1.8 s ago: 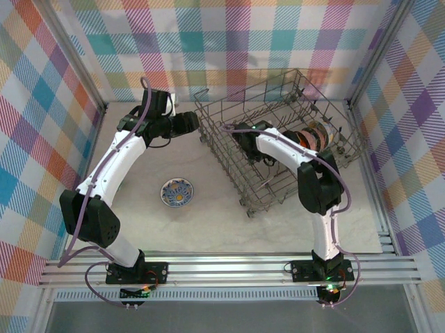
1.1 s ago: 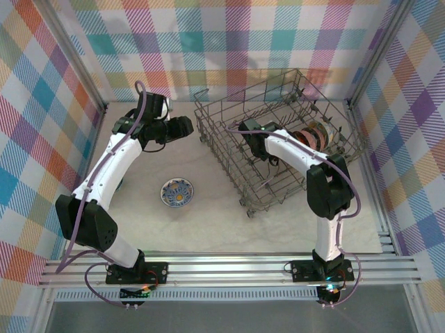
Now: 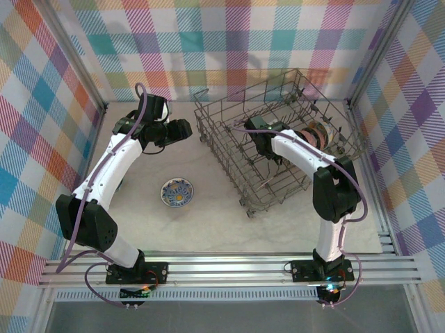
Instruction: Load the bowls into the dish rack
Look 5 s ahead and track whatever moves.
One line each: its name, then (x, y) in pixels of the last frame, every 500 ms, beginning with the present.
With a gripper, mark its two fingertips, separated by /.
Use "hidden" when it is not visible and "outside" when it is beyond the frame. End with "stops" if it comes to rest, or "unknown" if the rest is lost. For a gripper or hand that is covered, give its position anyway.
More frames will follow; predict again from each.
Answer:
brown patterned bowl: hidden hidden hidden hidden (287, 155) (282, 155) (282, 155) stops
robot's left gripper: (173, 137)/(188, 132) (174, 140)/(188, 135) (174, 141)/(188, 136) (174, 141)/(188, 135) (173, 142)/(187, 137) (173, 143)/(187, 137) (174, 144)/(188, 138) (176, 145)/(190, 140) (151, 165)/(166, 157) (154, 204)/(167, 196) (163, 200)/(167, 198)
robot's right gripper: (283, 150)/(297, 142) (283, 151)/(292, 145) (285, 151)/(290, 148) (286, 152)/(291, 149) (285, 151)/(299, 144) (276, 153)/(295, 144) (271, 150)/(291, 142) (263, 147)/(283, 140) (257, 130)/(278, 122) stops

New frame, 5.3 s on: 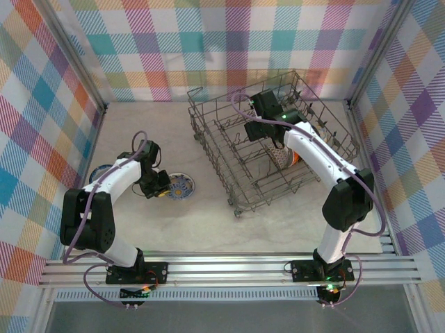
blue and yellow patterned bowl: (179, 187) (165, 134) (187, 103) (197, 104) (207, 105) (223, 104) (243, 102) (254, 101) hidden hidden hidden
robot's left gripper: (165, 192)/(166, 192) (150, 141)/(152, 141) (171, 108)/(172, 108) (189, 108)/(190, 108) (193, 106)/(194, 106) (197, 107)/(199, 107) (192, 106)/(208, 104) (177, 111)/(194, 107) (176, 120)/(193, 116) (171, 123)/(187, 119) (169, 123)/(186, 118)
robot's right gripper: (254, 130)/(275, 122) (245, 126)/(264, 119) (229, 114)/(242, 110) (222, 107)/(231, 104) (226, 104)/(233, 102) (227, 104)/(230, 104) (238, 107)/(239, 107) (293, 98)/(294, 98) (305, 99)/(306, 99) (308, 94)/(309, 93) (305, 95)/(306, 94)

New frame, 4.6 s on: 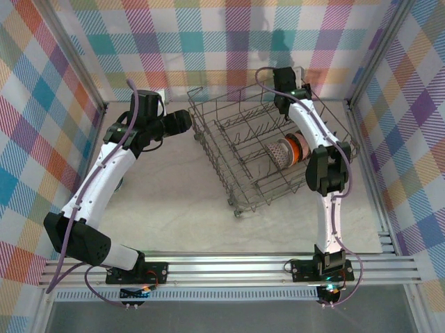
robot's left gripper: (170, 123)/(187, 119) (169, 123)/(186, 118) (170, 125)/(186, 120) (169, 126)/(185, 121) (150, 132)/(166, 124) (114, 162)/(129, 149) (111, 178)/(122, 164) (111, 177)/(120, 165) (110, 172)/(118, 163) (113, 173)/(118, 168) (116, 170)/(117, 169)
robot's right gripper: (307, 94)/(308, 93) (304, 94)/(305, 94) (297, 98)/(298, 98) (291, 102)/(295, 100) (280, 106)/(297, 98) (277, 107)/(300, 99) (278, 116)/(303, 109) (276, 108)/(302, 101) (272, 108)/(297, 100) stops

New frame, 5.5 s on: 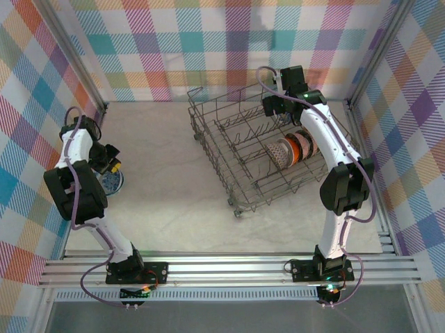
blue floral bowl: (107, 180) (105, 168) (121, 148) (141, 126) (158, 108) (163, 106) (166, 104) (170, 103) (173, 102) (177, 102) (184, 99)
robot's left gripper: (117, 169)/(117, 168) (114, 157)/(115, 157) (137, 121)/(137, 120) (160, 101)/(160, 101) (166, 95)/(166, 95) (168, 93)/(168, 92) (171, 92)/(171, 91) (172, 88)/(172, 87) (173, 90)/(173, 89) (176, 91)/(178, 87) (175, 94)/(181, 80)
robot's right gripper: (270, 106)/(294, 99) (263, 107)/(285, 101) (227, 104)/(246, 97) (187, 109)/(202, 101) (173, 113)/(184, 107) (174, 113)/(184, 108) (178, 112)/(185, 110) (183, 105)/(187, 104) (183, 102)/(190, 100) (189, 99)/(190, 99) (195, 98)/(196, 97)

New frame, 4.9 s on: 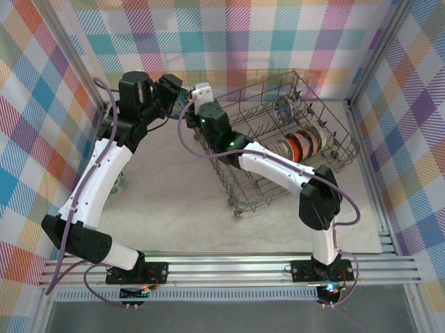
blue floral bowl: (179, 103) (202, 85) (269, 77) hidden hidden hidden (277, 110) stops
robot's left gripper: (175, 94)/(180, 82) (169, 85)/(181, 70) (176, 93)/(190, 82) (187, 109)/(200, 100) (188, 113)/(202, 104) (190, 114)/(203, 105) (190, 114)/(203, 105) (189, 116)/(202, 107) (191, 123)/(203, 114) (197, 127)/(206, 120) (200, 128)/(205, 124)
robot's right gripper: (193, 98)/(195, 97) (221, 84)/(222, 83) (284, 76)/(285, 76) (288, 95)/(289, 95) (287, 100)/(288, 100) (287, 102)/(288, 102) (279, 103)/(280, 103) stops

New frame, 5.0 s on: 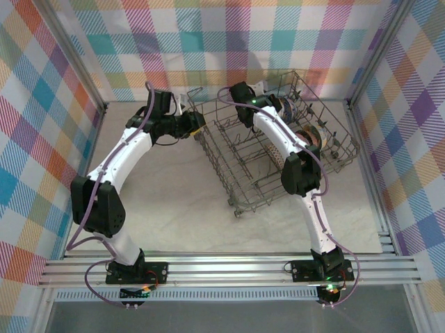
robot's left gripper: (200, 128)/(205, 124) (200, 138)/(204, 135) (196, 133)/(205, 126) (193, 120)/(204, 112) (198, 120)/(205, 114) (200, 121)/(204, 116) (201, 125)/(205, 120) (201, 125)/(205, 120) (201, 124)/(205, 120) (201, 124)/(204, 120) (197, 126)/(204, 120)
robot's right gripper: (280, 105)/(281, 104) (279, 105)/(279, 104) (276, 105)/(276, 105) (276, 105)/(276, 105) (276, 106)/(277, 106) (278, 109)/(279, 108) (279, 110)/(280, 110) (273, 110)/(275, 108) (266, 115)/(271, 112) (260, 121)/(273, 112) (253, 116)/(274, 104)

